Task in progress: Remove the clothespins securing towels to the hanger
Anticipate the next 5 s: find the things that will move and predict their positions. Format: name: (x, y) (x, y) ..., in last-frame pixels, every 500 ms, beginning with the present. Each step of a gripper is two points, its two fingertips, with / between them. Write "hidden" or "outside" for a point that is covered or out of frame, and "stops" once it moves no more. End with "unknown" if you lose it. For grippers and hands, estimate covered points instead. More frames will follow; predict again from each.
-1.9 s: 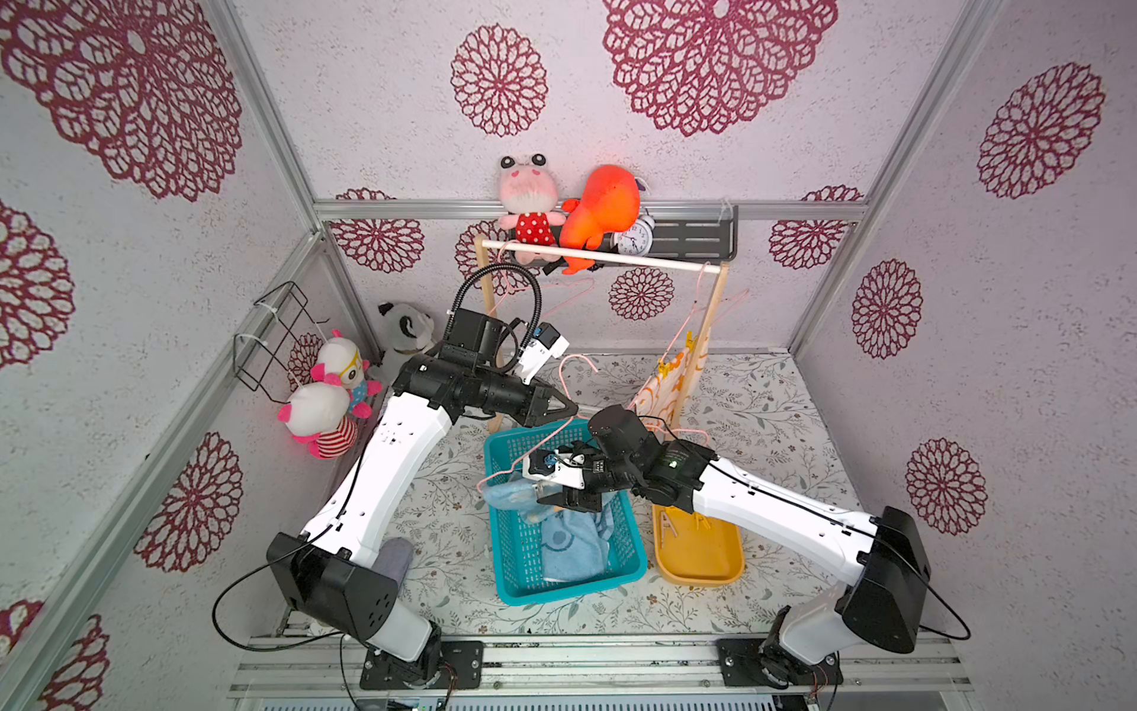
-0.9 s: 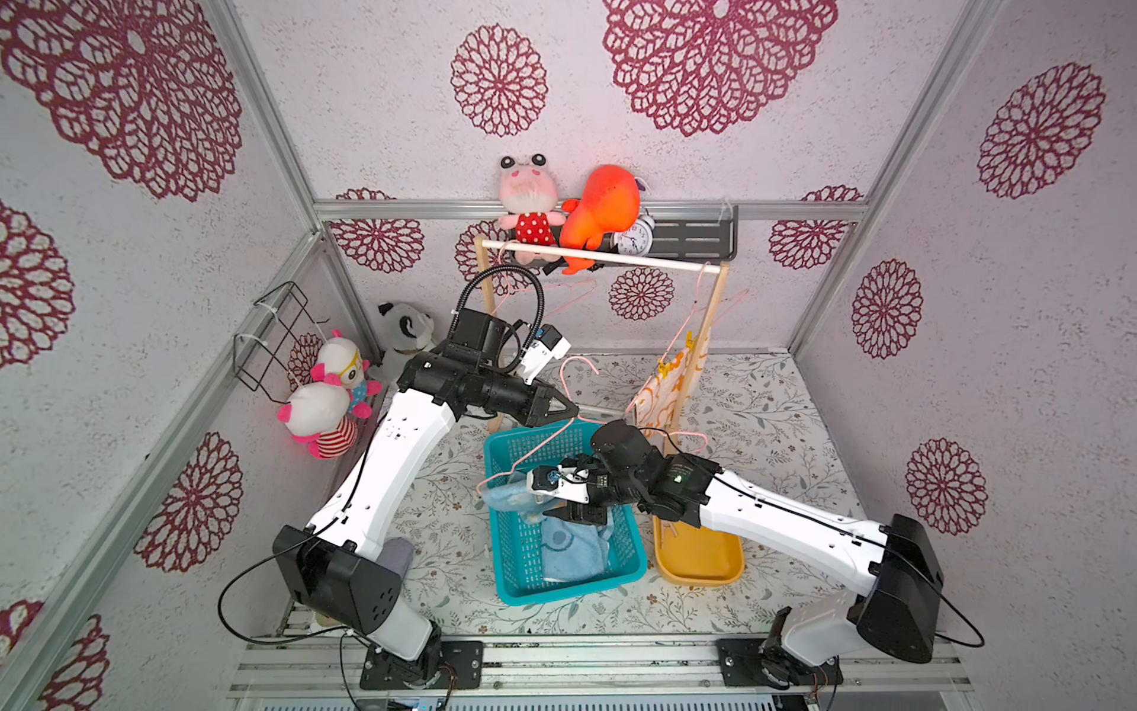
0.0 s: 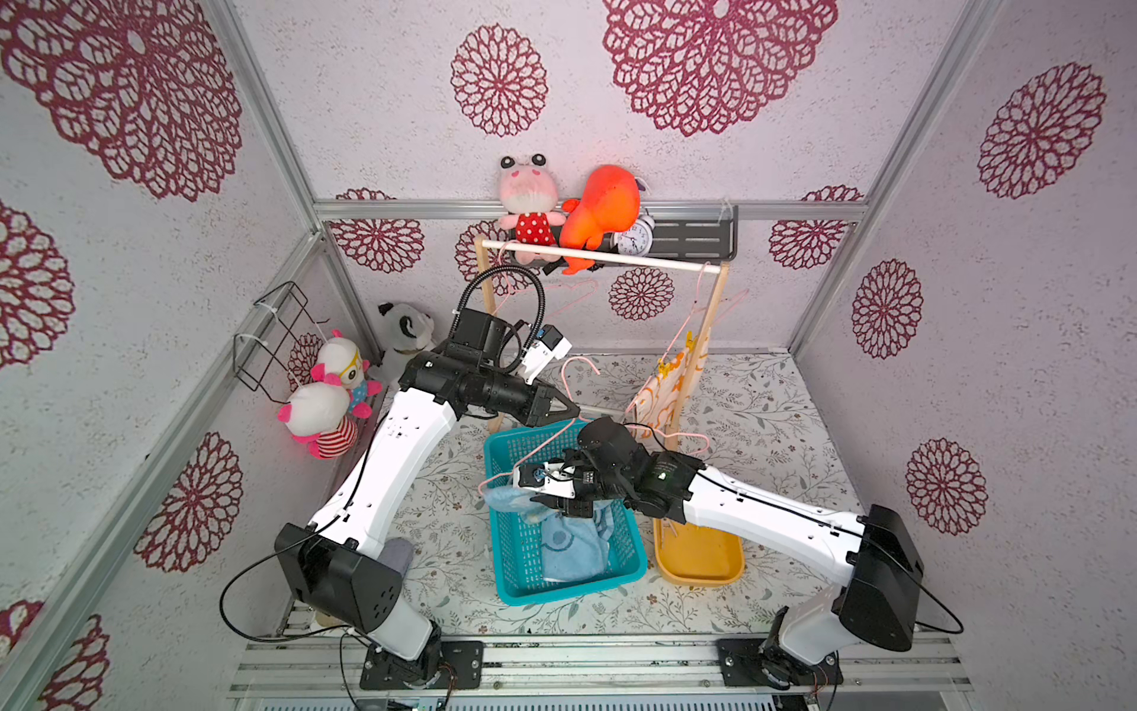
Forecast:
pink wire hanger: (588, 444) (588, 444) (587, 443) (575, 434) (567, 428) stops
robot's left gripper: (577, 412)/(578, 413) (577, 412)/(578, 413) (575, 412)/(577, 413) (567, 407)/(569, 408) (557, 397)/(559, 398) stops
robot's right gripper: (533, 499)/(534, 479) (531, 491)/(532, 481) (535, 482)/(536, 475) (594, 476)/(597, 468) (669, 497)/(676, 494) (684, 508)/(695, 507) (675, 514)/(697, 513) (673, 494)/(692, 490) (627, 489)/(641, 481) (608, 484)/(619, 476) (602, 483)/(606, 480)

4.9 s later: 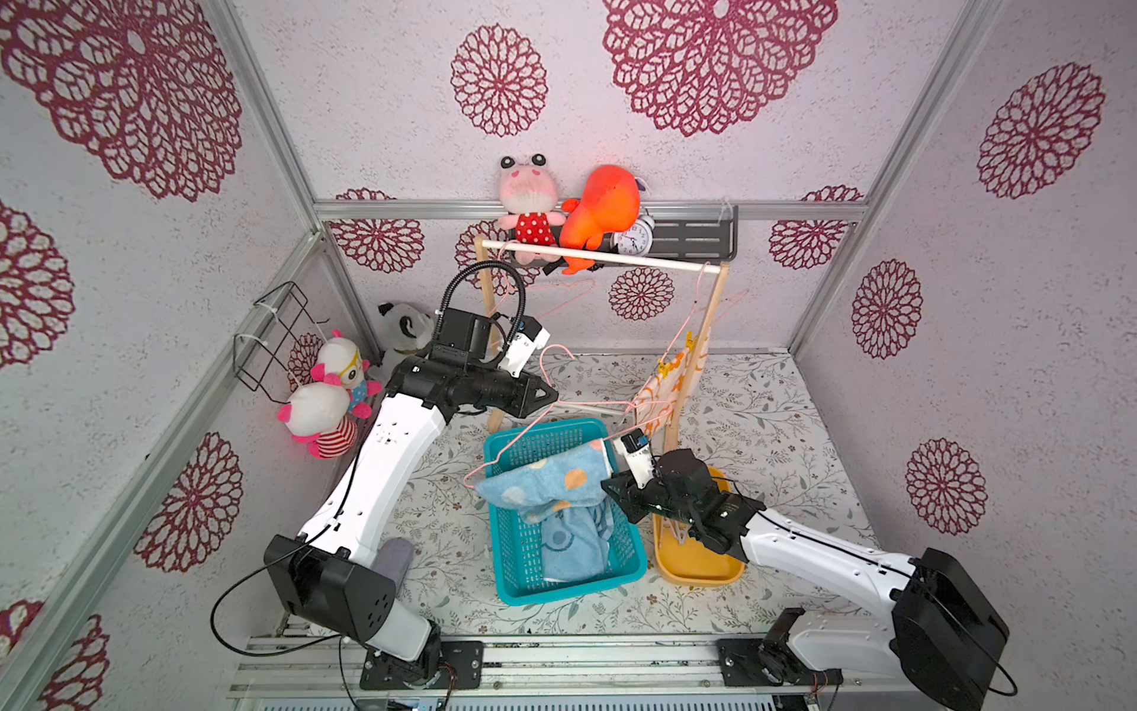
blue polka-dot towel: (551, 480) (549, 480) (547, 477) (547, 462) (555, 457) (563, 456) (567, 469) (568, 522) (565, 534) stops
pink wire hanger: (563, 427) (561, 427) (559, 427) (555, 428) (553, 429) (551, 430) (547, 430) (545, 430) (541, 428) (534, 424) (522, 409)
robot's left gripper: (555, 396)/(557, 397) (553, 395)/(555, 396) (551, 395)/(553, 396) (549, 397)/(551, 398) (547, 399)/(549, 400) (544, 399)/(546, 400) (541, 402)/(544, 402) (540, 398)/(542, 399) (537, 395)/(539, 396) (530, 394)/(532, 395) (519, 380)/(522, 381)
robot's right gripper: (601, 485)/(609, 480) (601, 481)/(601, 481) (595, 454)/(596, 454) (572, 415)/(572, 414) (573, 392)/(574, 391) (574, 394)/(575, 393) (577, 391)/(578, 390) (578, 468)/(579, 467) (576, 512)/(576, 512) (571, 527)/(571, 526) (567, 509)/(568, 509)

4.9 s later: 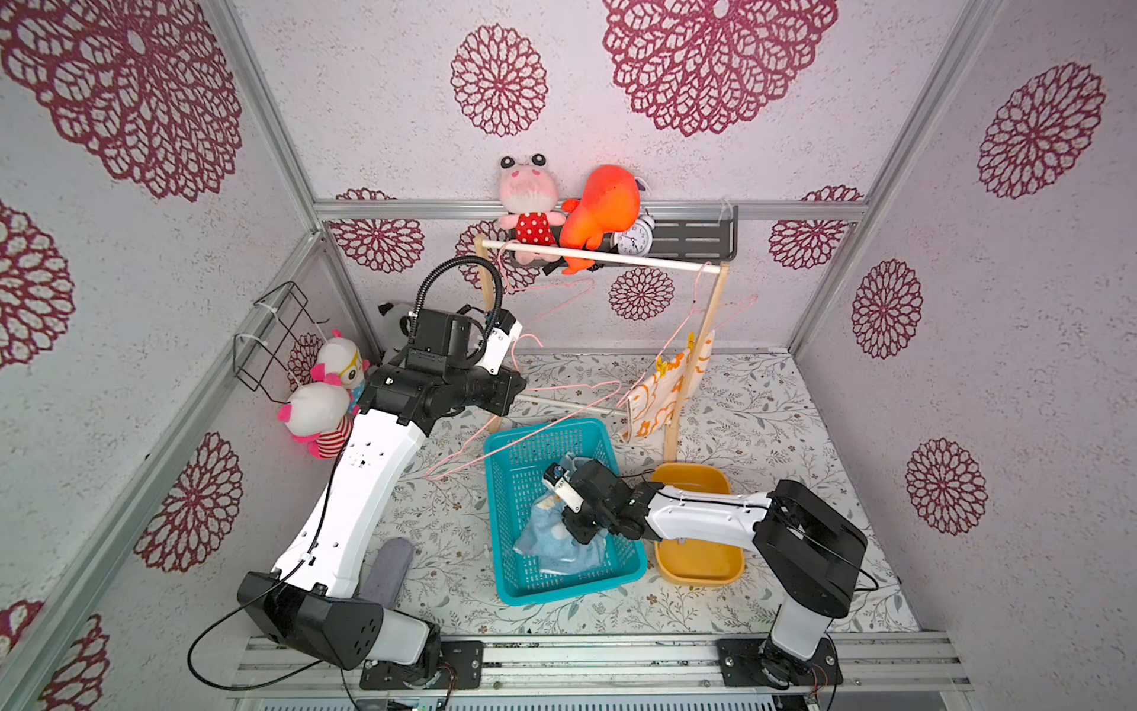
pink wire hanger: (524, 412) (511, 385) (508, 347) (518, 317) (532, 306) (538, 312) (536, 317) (534, 321) stops
robot's left gripper: (521, 383)/(524, 385) (508, 358)/(511, 358) (505, 321)/(508, 322) (518, 288)/(521, 289) (536, 277)/(539, 277) (542, 291)/(545, 291) (531, 291)/(545, 293) (533, 309)/(553, 314) (575, 313)/(595, 321) (638, 322)/(660, 334) (657, 316)/(681, 326)
robot's right gripper: (567, 513)/(567, 512) (572, 502)/(587, 487) (600, 479)/(621, 460) (638, 478)/(661, 462) (643, 480)/(665, 465) (643, 479)/(665, 464) (645, 475)/(668, 461) (667, 460)/(691, 451) (688, 459)/(712, 457) (695, 461)/(717, 459) (696, 464)/(717, 462)

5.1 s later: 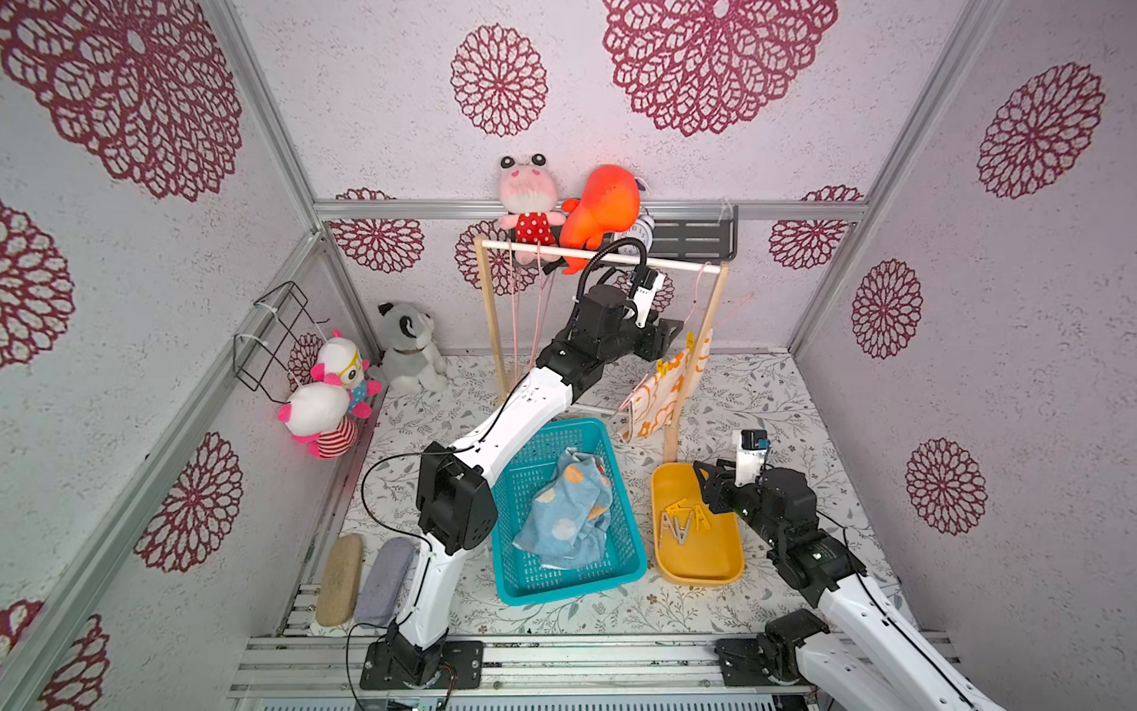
pink wire hanger: (688, 345) (688, 345) (688, 345) (688, 345) (689, 344) (685, 342) (666, 341) (639, 345) (616, 350) (589, 373) (571, 429)
white and orange floral towel: (666, 389) (666, 389) (666, 389) (666, 389) (668, 389) (669, 388) (656, 388) (634, 399) (615, 412) (584, 440) (560, 489)
yellow clothespin: (689, 340) (689, 340) (689, 340) (689, 340) (692, 341) (694, 341) (683, 342) (659, 349) (634, 355) (613, 387) (598, 452)
yellow clothespin: (661, 368) (661, 368) (661, 368) (661, 368) (662, 368) (660, 369) (646, 369) (618, 374) (592, 382) (559, 408) (543, 463)
robot's left gripper: (659, 314)/(682, 324) (674, 299)/(697, 309) (681, 302)/(702, 311) (691, 308)/(703, 313) (694, 308)/(701, 311) (687, 304)/(690, 306) (664, 308)/(667, 309) (642, 291)/(644, 292) (613, 311)/(616, 312) (578, 328)/(580, 329) (572, 394)/(574, 395)
robot's right gripper: (696, 464)/(716, 462) (695, 465)/(715, 463) (696, 465)/(715, 463) (697, 467)/(715, 465) (699, 466)/(717, 464) (699, 466)/(717, 464) (699, 466)/(716, 465) (691, 455)/(709, 452) (685, 429)/(701, 421) (646, 424)/(660, 409) (603, 441)/(613, 421)

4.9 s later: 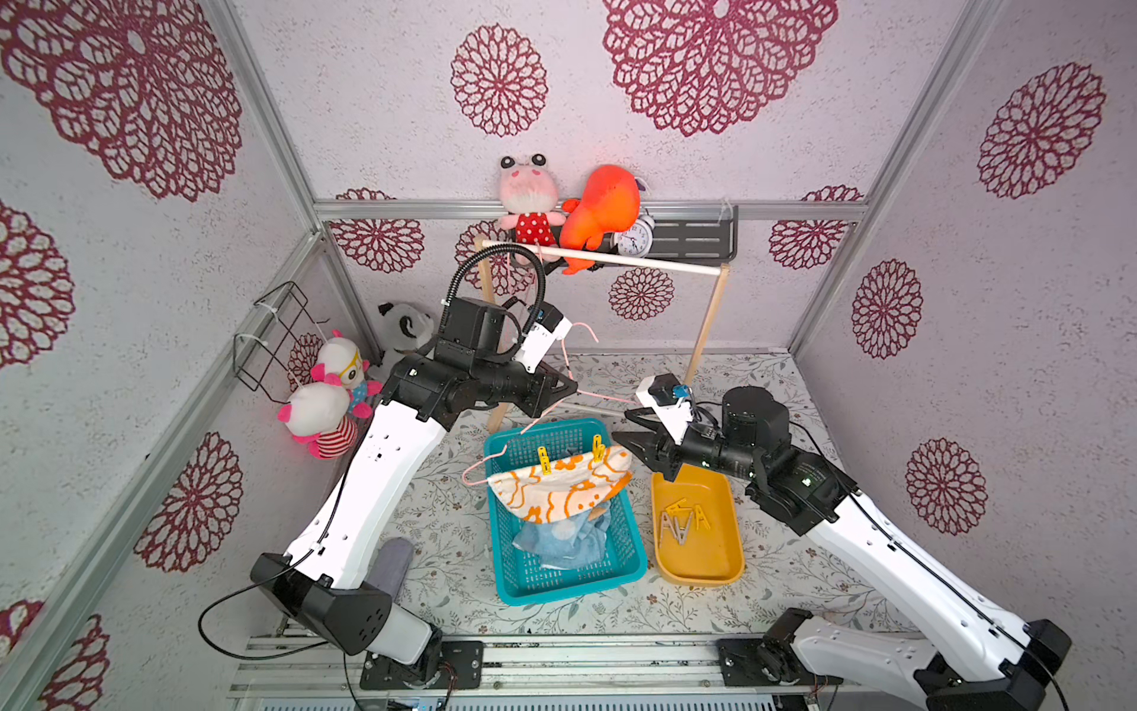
pink wire hanger: (572, 427) (569, 439) (570, 443) stops
yellow clothespin: (599, 450) (595, 460) (597, 465) stops
yellow clothespin: (544, 460) (538, 473) (541, 477) (542, 479) stops
robot's left gripper: (573, 386)/(575, 388) (568, 402)/(570, 403) (572, 406)/(574, 407) stops
robot's right gripper: (613, 436)/(624, 416) (594, 463)/(603, 441) (593, 470)/(601, 447) (589, 478)/(594, 457) (589, 475)/(591, 463) (589, 469)/(590, 466) (592, 466)/(593, 463) (593, 473)/(599, 454) (593, 477)/(598, 458) stops

